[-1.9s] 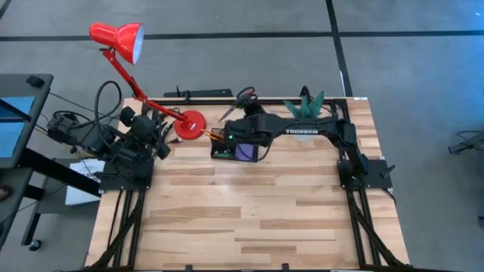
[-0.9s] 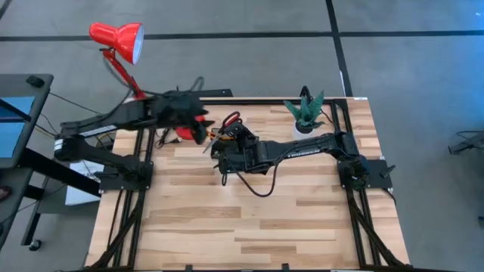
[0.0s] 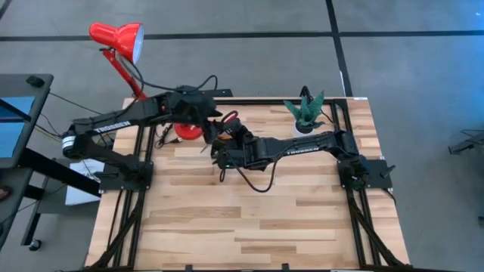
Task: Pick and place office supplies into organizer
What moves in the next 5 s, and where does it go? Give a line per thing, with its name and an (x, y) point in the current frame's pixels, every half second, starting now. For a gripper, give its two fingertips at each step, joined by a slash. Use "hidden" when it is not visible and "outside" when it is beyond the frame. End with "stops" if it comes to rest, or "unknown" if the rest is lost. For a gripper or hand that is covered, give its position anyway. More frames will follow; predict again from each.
red-handled scissors: (220, 130) (219, 132) (219, 129) (216, 125) (214, 120) (219, 113) (215, 119) (216, 123) (225, 125) (231, 127) (231, 131)
robot's left gripper: (222, 115)/(226, 123) (224, 112)/(228, 120) (226, 114)/(227, 119) (225, 116)/(225, 117) (221, 113)/(221, 114) (226, 106)/(226, 107) (217, 111)/(217, 112) (215, 116)/(215, 117) (228, 120)/(228, 120) (230, 120)/(231, 122) (231, 126)/(232, 128)
robot's right gripper: (237, 124)/(237, 124) (236, 126)/(236, 126) (236, 125)/(236, 125) (237, 124)/(235, 122) (251, 134)/(249, 129) (276, 140)/(277, 135) (282, 143)/(284, 139) (275, 142)/(277, 138) stops

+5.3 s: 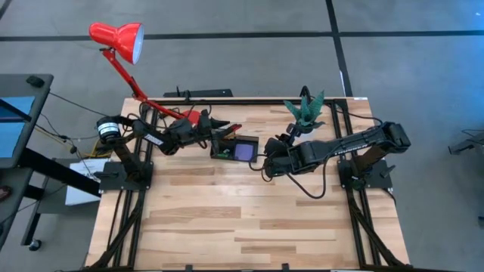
robot's left gripper: (230, 122)/(233, 128) (212, 101)/(215, 110) (170, 110)/(170, 119) (173, 122)/(175, 130) (185, 134)/(185, 142) (186, 136)/(187, 144) (188, 140)/(190, 147) stops
robot's right gripper: (273, 141)/(276, 136) (274, 140)/(276, 135) (300, 131)/(302, 126) (299, 156)/(299, 151) (303, 159)/(303, 154) stops

